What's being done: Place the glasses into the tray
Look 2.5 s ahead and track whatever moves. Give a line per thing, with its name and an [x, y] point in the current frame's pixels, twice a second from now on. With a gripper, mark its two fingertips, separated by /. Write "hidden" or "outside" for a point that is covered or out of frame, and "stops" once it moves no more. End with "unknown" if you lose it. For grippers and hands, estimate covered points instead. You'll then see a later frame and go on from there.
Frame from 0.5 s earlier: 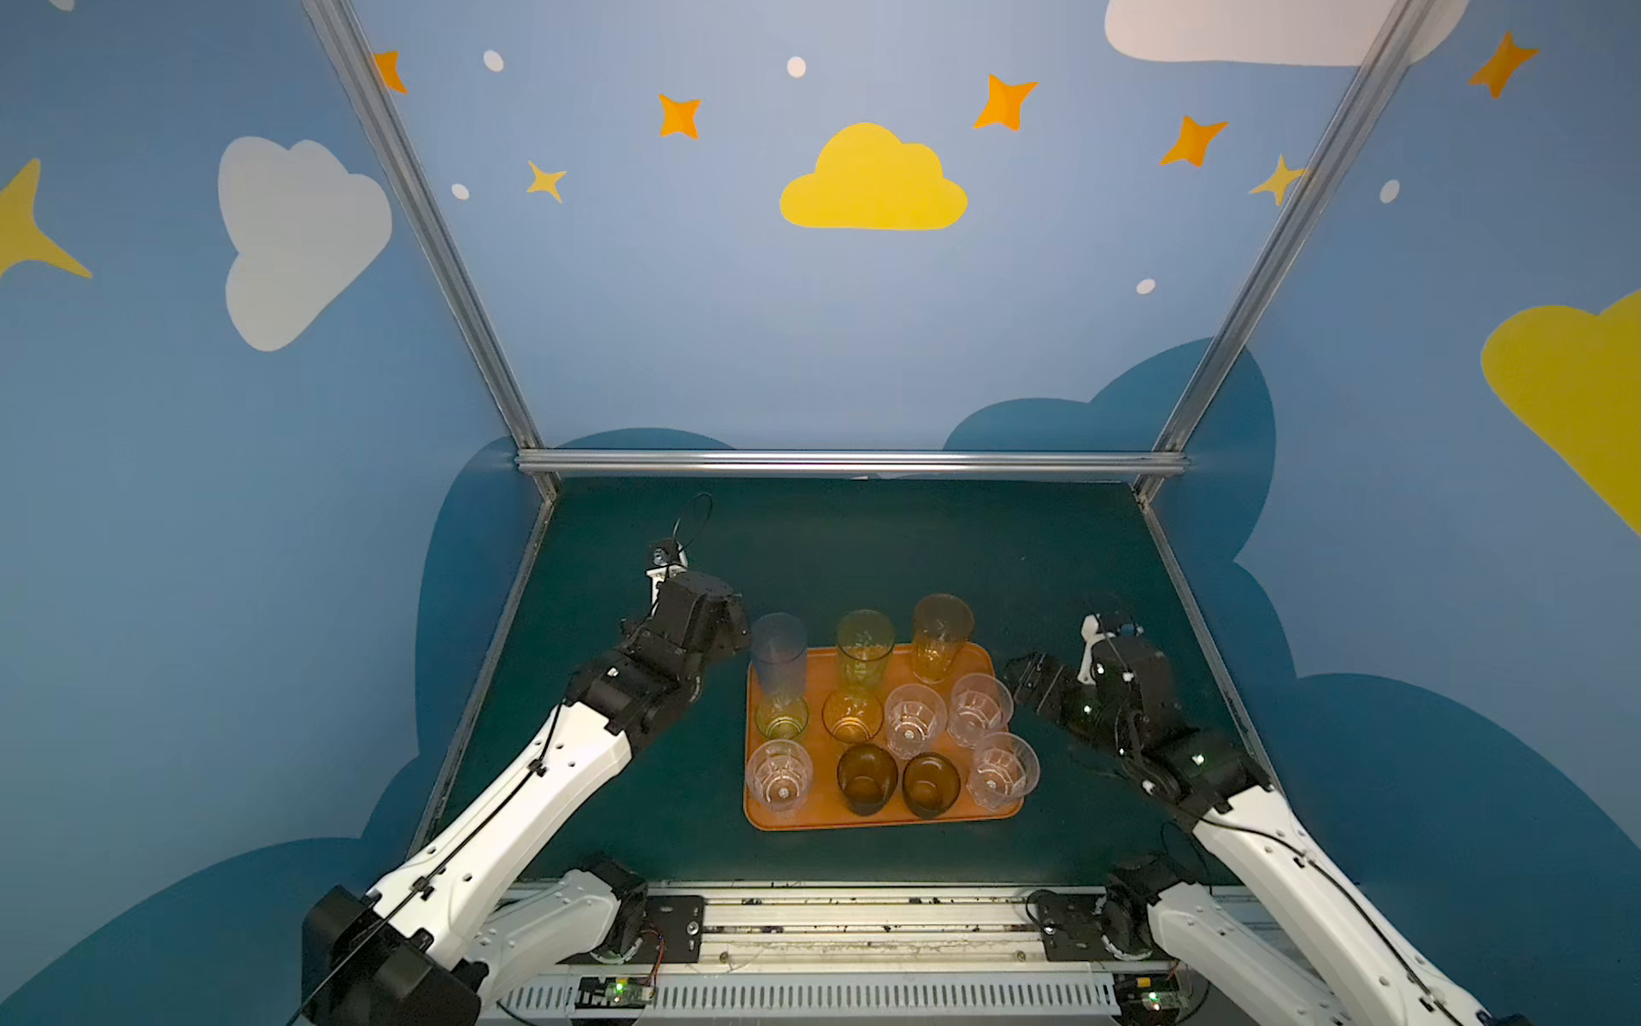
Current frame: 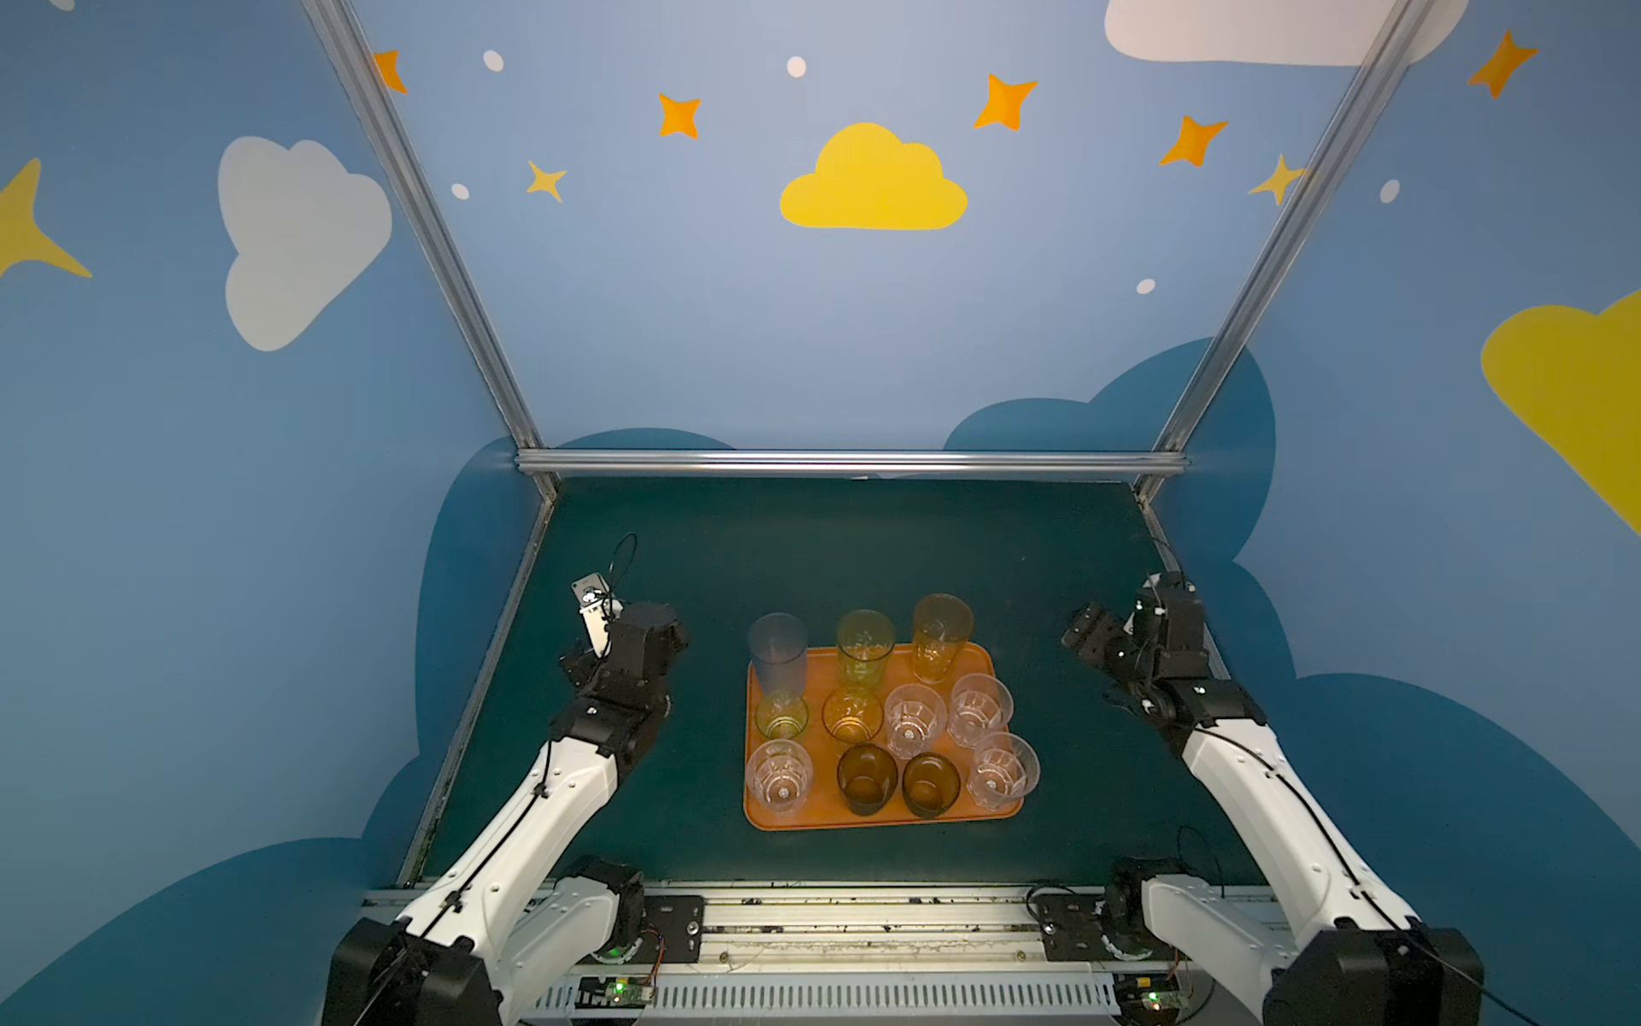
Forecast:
robot's right gripper: [1075, 615]/[1125, 645] [1115, 639]/[1169, 671] [1131, 647]/[1182, 683] [1113, 633]/[1166, 662] [1057, 618]/[1113, 627] [1048, 620]/[1103, 624]

